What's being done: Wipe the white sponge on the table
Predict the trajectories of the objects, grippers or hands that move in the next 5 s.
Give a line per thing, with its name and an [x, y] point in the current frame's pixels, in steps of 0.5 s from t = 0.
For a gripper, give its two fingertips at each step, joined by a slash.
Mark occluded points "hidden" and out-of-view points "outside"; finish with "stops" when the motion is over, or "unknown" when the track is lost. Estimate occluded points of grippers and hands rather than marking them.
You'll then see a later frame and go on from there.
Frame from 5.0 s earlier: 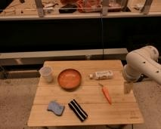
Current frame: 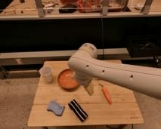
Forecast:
robot's right gripper: [90, 95]/[74, 82] [86, 95]/[69, 83] [81, 94]/[64, 84] [77, 94]/[59, 86] [72, 96]/[54, 89] [71, 97]/[52, 92] [71, 96]/[51, 92] [71, 95]/[51, 92] [70, 95]/[50, 93] [69, 94]/[49, 94] [68, 94]/[48, 95]

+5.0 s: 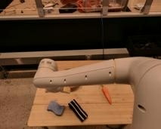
robot's right gripper: [68, 94]/[48, 95] [68, 94]/[48, 95] [67, 95]/[48, 96] [68, 94]/[48, 97] [68, 95]/[49, 97] [68, 95]/[49, 98] [68, 95]/[49, 99] [69, 96]/[50, 100] [69, 97]/[51, 101] [69, 97]/[51, 102] [69, 97]/[51, 103]

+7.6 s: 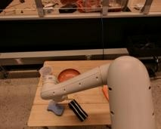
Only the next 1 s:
robot's right gripper: [73, 101]/[56, 106] [72, 100]/[56, 106] [69, 99]/[53, 109]

